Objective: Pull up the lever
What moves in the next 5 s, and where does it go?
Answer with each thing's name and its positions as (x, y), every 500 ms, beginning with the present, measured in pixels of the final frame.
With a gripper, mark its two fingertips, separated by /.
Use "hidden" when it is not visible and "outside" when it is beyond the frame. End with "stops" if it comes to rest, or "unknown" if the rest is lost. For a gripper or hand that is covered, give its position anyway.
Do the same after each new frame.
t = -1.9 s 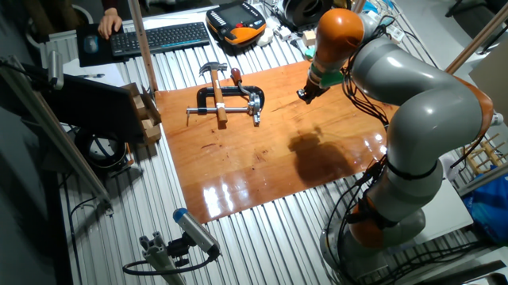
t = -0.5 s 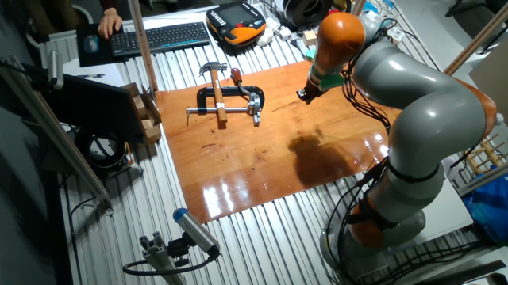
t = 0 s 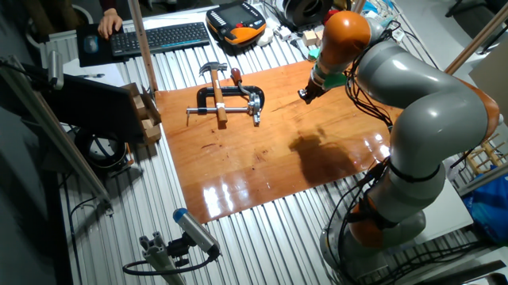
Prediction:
gripper: (306, 103)/(306, 103) (308, 106)/(308, 106) (313, 119)/(313, 119) (312, 116)/(312, 116) (307, 104)/(307, 104) (305, 97)/(305, 97) stops

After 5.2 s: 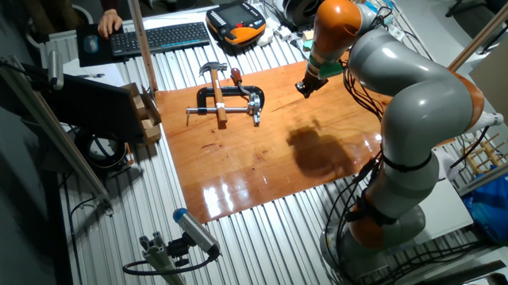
gripper: (305, 97)/(305, 97) (305, 97)/(305, 97) (305, 97)/(305, 97) (305, 97)/(305, 97) (305, 97)/(305, 97) (300, 94)/(300, 94) (289, 85)/(289, 85) (281, 76)/(281, 76) (279, 72)/(279, 72) stops

